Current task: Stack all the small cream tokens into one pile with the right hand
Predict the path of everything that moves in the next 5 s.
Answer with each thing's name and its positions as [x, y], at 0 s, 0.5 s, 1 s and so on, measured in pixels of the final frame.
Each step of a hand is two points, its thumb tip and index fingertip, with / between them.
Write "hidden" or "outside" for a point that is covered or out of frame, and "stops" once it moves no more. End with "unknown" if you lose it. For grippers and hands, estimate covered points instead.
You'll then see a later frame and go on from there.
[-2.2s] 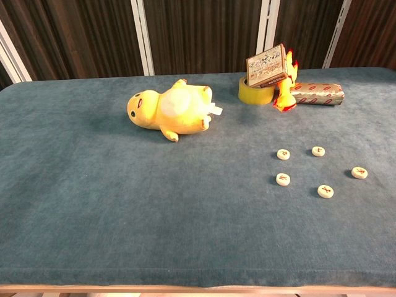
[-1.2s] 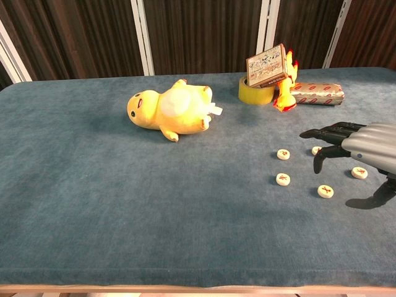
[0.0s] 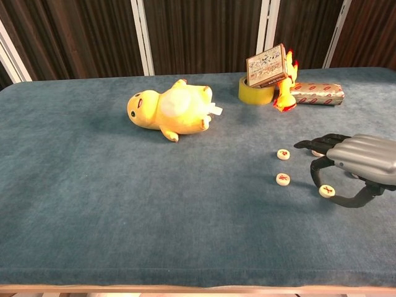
cream token with red character: [327, 191] [308, 171] [286, 175] stops
cream token with red character: [359, 173] [359, 173] [359, 173] [359, 173] [359, 173] [359, 173] [359, 173] [361, 174] [354, 165] [317, 162] [287, 165]
five-fingered robot hand: [329, 197]/[321, 188] [312, 177]/[302, 166] [289, 182]/[280, 171] [288, 182]/[274, 168] [324, 172]/[298, 144] [359, 180]/[338, 160] [363, 183]/[349, 169] [364, 181]/[355, 169] [357, 172]/[348, 160] [321, 169]/[311, 157] [291, 171]/[282, 160]

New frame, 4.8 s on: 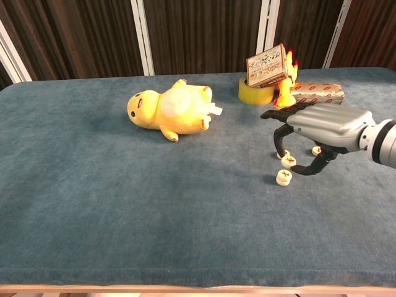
cream token with red character: [288, 161] [285, 171] stops
five-fingered robot hand: [292, 168]/[283, 157] [289, 178]/[280, 167] [293, 175]/[275, 160] [296, 177]/[274, 158] [296, 197]/[273, 180] [300, 193]/[277, 175] [300, 175]/[277, 155] [291, 149]/[276, 133] [285, 157]/[273, 144] [287, 160]/[278, 150] [287, 156]/[279, 147]

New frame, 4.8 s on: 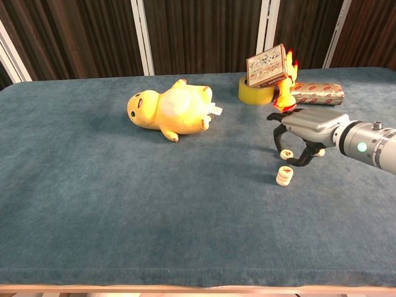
cream token with red character: [286, 155] [284, 145] [291, 153] [287, 165] stops
cream token with red character: [318, 151] [318, 151] [318, 151] hidden [318, 151] [318, 151] [319, 152] [316, 149] [290, 144] [290, 158] [290, 161]
five-fingered robot hand: [288, 160]/[280, 152] [285, 152]/[278, 142] [293, 161]/[284, 151] [290, 172]/[280, 162] [299, 163]/[277, 141] [323, 154]/[305, 135] [322, 159]/[313, 149] [317, 155]/[310, 145] [293, 151]/[285, 140] [293, 165]/[283, 154] [295, 167]/[279, 152]

